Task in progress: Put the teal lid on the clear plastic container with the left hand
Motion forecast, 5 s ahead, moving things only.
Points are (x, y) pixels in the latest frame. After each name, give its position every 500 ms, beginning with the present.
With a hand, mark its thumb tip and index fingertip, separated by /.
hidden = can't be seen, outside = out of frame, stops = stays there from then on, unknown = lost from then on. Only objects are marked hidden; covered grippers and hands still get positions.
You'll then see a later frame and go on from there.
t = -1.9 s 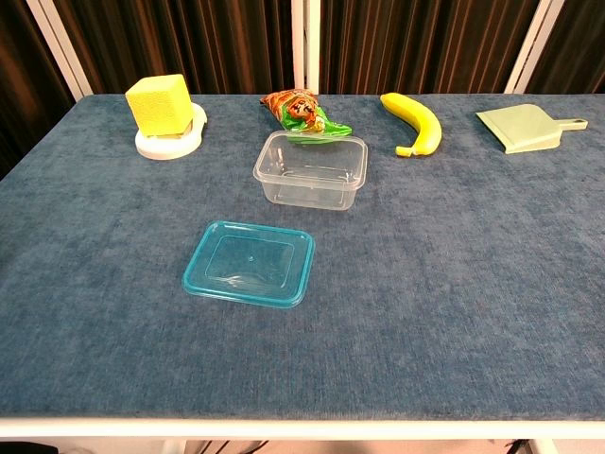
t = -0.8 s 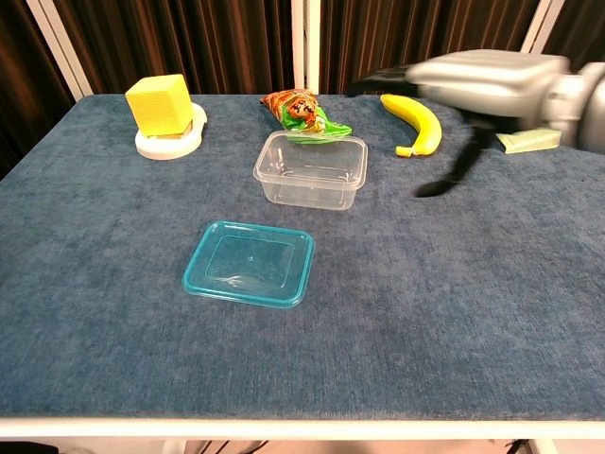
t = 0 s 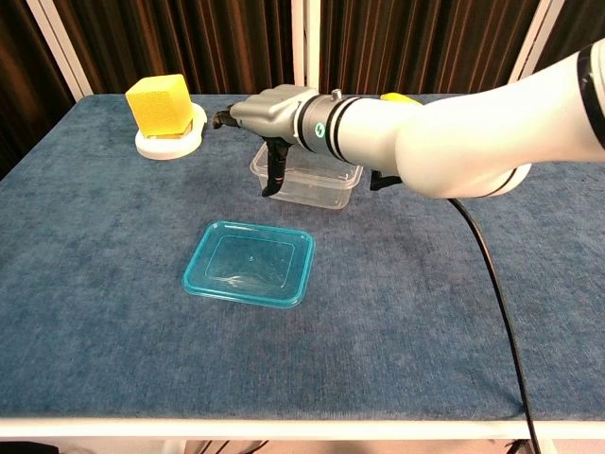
teal plastic lid: (250, 263) (250, 263) (250, 263) (250, 263) (250, 263) (250, 263) (255, 264) (251, 224) (275, 161) (315, 134) (315, 145)
left robot hand: outside outside (37, 263)/(126, 148) (124, 290)/(204, 191) (192, 302)/(259, 215) (207, 299)/(261, 217) (214, 301)/(267, 223) (205, 261)/(266, 182) (225, 191)/(295, 123) (270, 155)/(335, 105) (274, 164)/(334, 120)
right robot hand: (264, 195)/(216, 127) (262, 195)/(210, 126) (454, 116)/(399, 3) outside outside outside outside outside outside outside outside

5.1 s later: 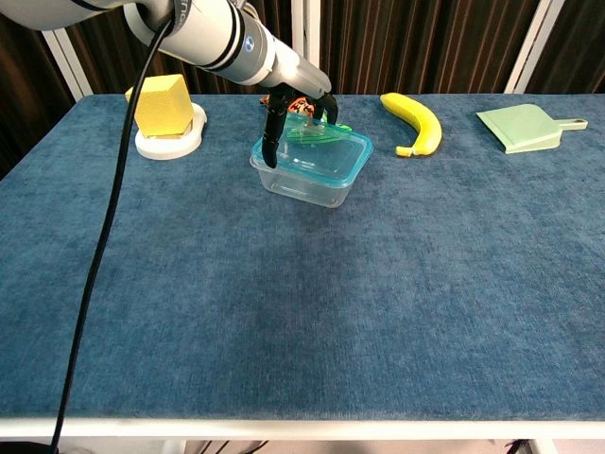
left robot hand: (273, 166)/(332, 124) (273, 164)/(329, 123) (276, 166)/(330, 124) (274, 167)/(329, 123) (270, 167)/(327, 119) (274, 175)/(335, 115) (277, 196)/(337, 136) (275, 198)/(334, 138) (271, 192)/(328, 130) (217, 217)/(277, 159) (225, 228)/(281, 168)

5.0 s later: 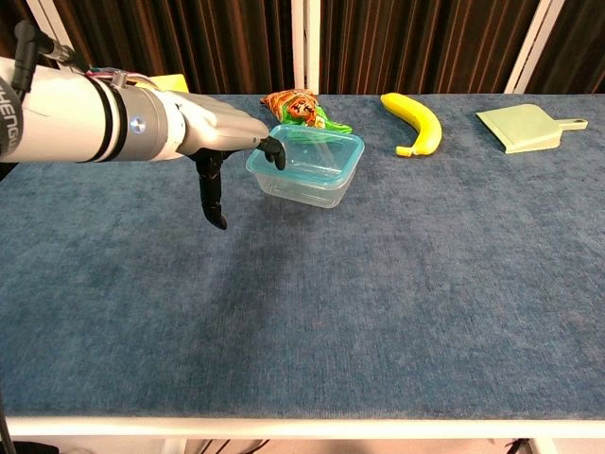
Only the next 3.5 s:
left robot hand: (225, 228)/(281, 168) (244, 228)/(301, 168) (271, 230)/(331, 169) (273, 241)/(334, 179) (272, 226)/(329, 162) (244, 216)/(296, 153) (223, 224)/(273, 162) (226, 228)/(275, 164)

